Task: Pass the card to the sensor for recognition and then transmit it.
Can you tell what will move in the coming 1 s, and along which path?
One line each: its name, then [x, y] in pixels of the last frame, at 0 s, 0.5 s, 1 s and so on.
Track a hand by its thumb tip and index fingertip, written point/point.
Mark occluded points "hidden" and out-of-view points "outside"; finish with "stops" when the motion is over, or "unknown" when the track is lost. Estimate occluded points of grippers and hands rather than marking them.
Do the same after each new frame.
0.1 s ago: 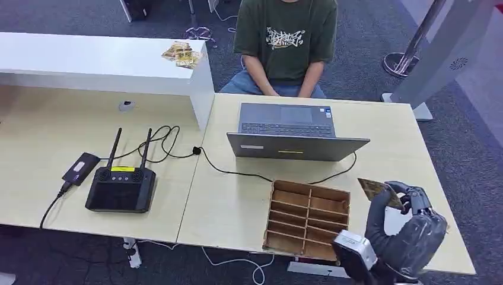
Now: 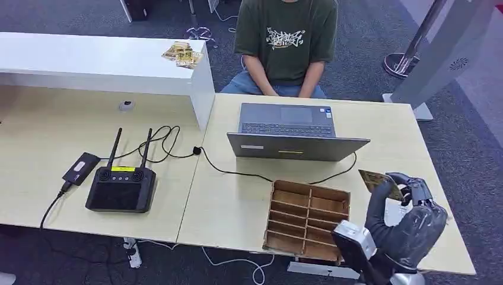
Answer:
gold patterned card: [382, 185] [362, 159] [336, 138]
robot hand: [387, 185]/[387, 175] [365, 156]/[367, 147] [336, 135]/[335, 126]
human hand on the right: outside [293, 82]/[290, 88] [313, 76]/[315, 89]

